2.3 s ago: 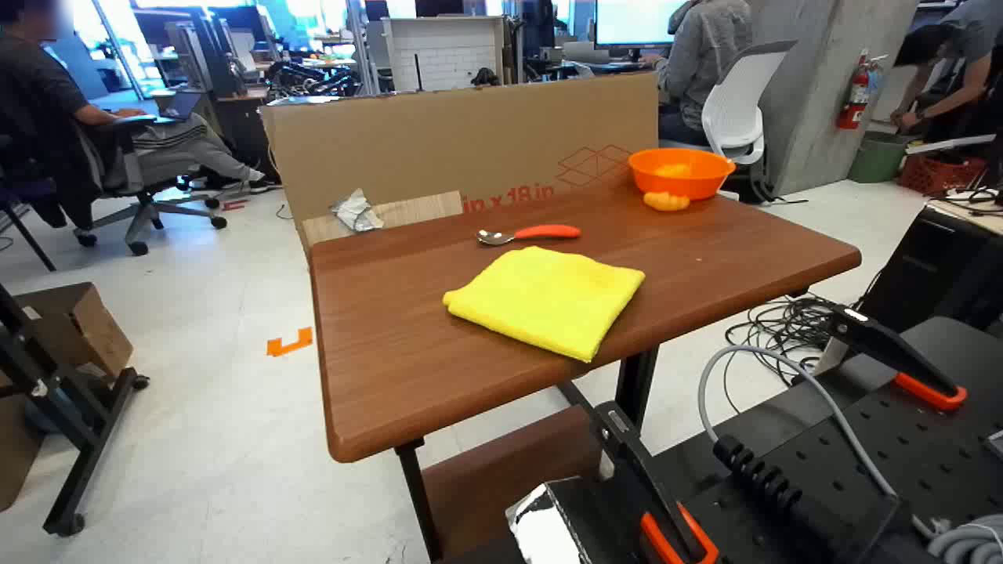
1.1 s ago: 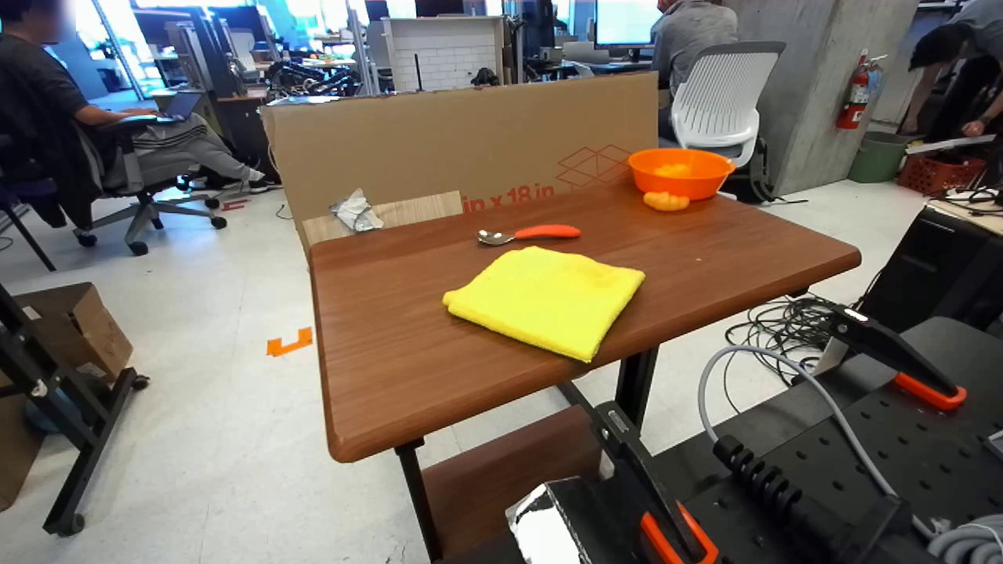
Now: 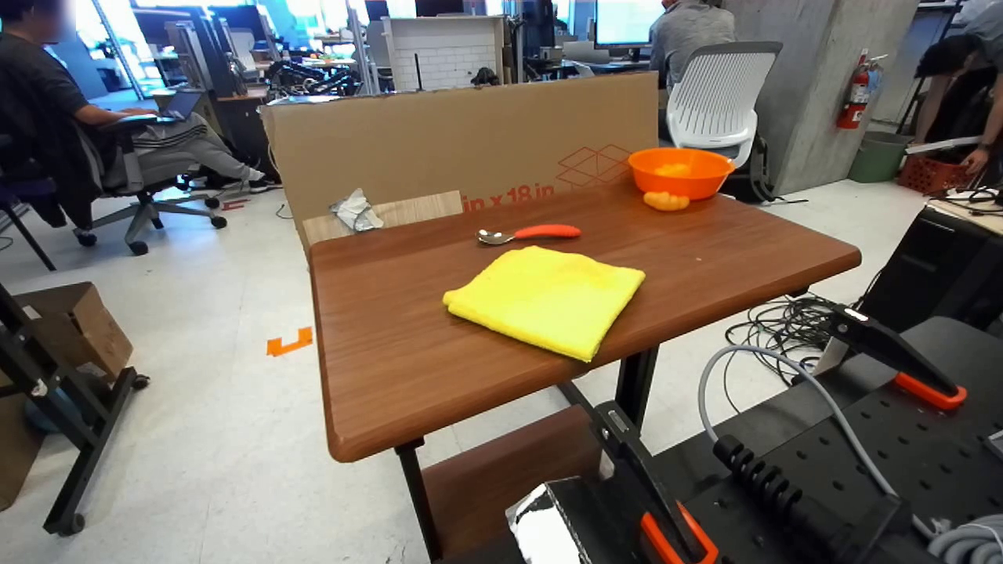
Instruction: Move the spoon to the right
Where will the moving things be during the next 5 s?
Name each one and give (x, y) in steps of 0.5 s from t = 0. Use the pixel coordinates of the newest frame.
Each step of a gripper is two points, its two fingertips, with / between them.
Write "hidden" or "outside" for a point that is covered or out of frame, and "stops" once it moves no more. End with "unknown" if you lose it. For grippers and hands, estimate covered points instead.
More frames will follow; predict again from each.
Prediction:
gripper: outside outside outside/(563, 1) outside/(558, 18) outside/(557, 23) (546, 45)/(545, 76) (536, 111)/(543, 140) (546, 165)/(557, 192) (550, 195)/(556, 223) (561, 202)/(566, 229) (573, 204)/(580, 230)

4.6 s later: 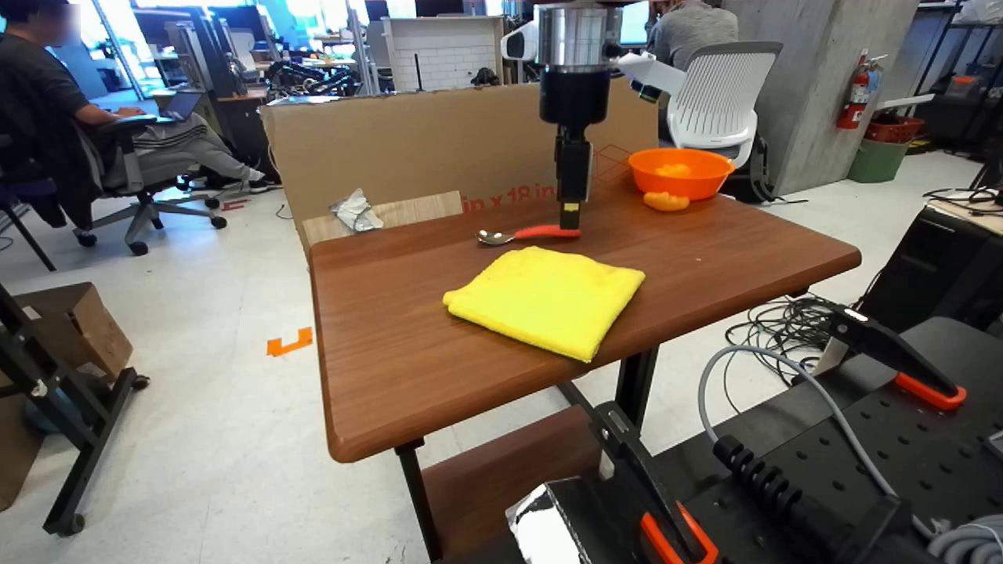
spoon with orange handle: (530, 235) (530, 235) (530, 235) (530, 235) (528, 234) (531, 213) (558, 187) (610, 199) (655, 220) (674, 222) (683, 222)
gripper: (565, 202)/(570, 228) (571, 205)/(578, 232) (552, 218)/(559, 246) (540, 229)/(543, 242) (539, 233)/(540, 240) (536, 212)/(537, 219) (566, 182)/(569, 189) (619, 200)/(624, 207) (667, 221)/(673, 228) (688, 222)/(695, 230) (692, 215)/(714, 238)

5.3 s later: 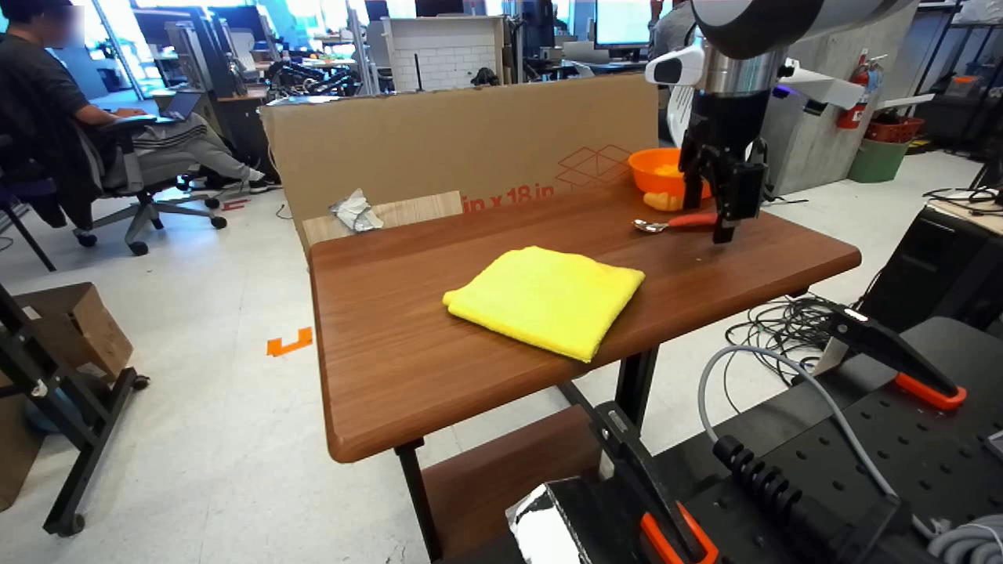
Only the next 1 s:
gripper: (691, 210)/(721, 241) (676, 186)/(703, 217) (679, 142)/(706, 173)

